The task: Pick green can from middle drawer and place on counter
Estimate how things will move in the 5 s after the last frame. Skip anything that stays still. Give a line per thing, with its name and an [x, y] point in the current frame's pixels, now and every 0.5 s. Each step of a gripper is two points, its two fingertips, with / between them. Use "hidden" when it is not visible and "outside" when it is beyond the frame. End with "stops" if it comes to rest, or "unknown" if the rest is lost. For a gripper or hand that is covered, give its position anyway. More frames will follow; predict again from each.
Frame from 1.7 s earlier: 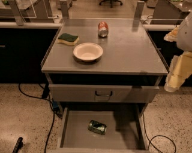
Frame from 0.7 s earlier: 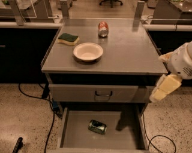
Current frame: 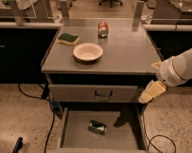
robot gripper: [140, 101]/[152, 65] [136, 107]/[150, 71] [130, 124]/[148, 91] [126, 129]/[147, 99] [123, 131]/[145, 104] [117, 133]/[139, 107] [111, 135]/[132, 110] [107, 136]/[128, 112] [105, 137]/[127, 115] [96, 139]/[117, 118] [95, 140]/[116, 119]

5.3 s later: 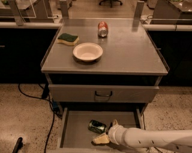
green can: [97, 127] [97, 127] [95, 126] [93, 128] [92, 127] [91, 126] [91, 126] [95, 124] [102, 122] [102, 121] [100, 118]
robot gripper: [94, 141]/[115, 120] [90, 143]/[110, 122] [85, 141]/[104, 120] [85, 136]/[101, 118] [85, 133]/[98, 119] [86, 130]/[96, 120] [85, 130]/[95, 120] [90, 129]/[99, 118] [97, 127]/[105, 115] [96, 127]/[105, 114] [94, 126]/[103, 111]

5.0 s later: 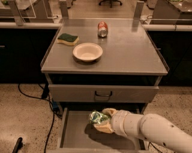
green can: [100, 118] [92, 106] [83, 94] [82, 90] [91, 68] [106, 47] [124, 36] [128, 34] [120, 37] [113, 41] [111, 48]
robot gripper: [94, 126]/[103, 111] [85, 116]/[95, 96] [76, 105]/[87, 82] [75, 101]/[86, 78] [83, 81]/[95, 57] [98, 60]/[111, 35] [116, 49]/[131, 25] [120, 45]/[134, 23] [113, 46]/[126, 27] [108, 49]/[120, 32] [106, 54]/[118, 39]

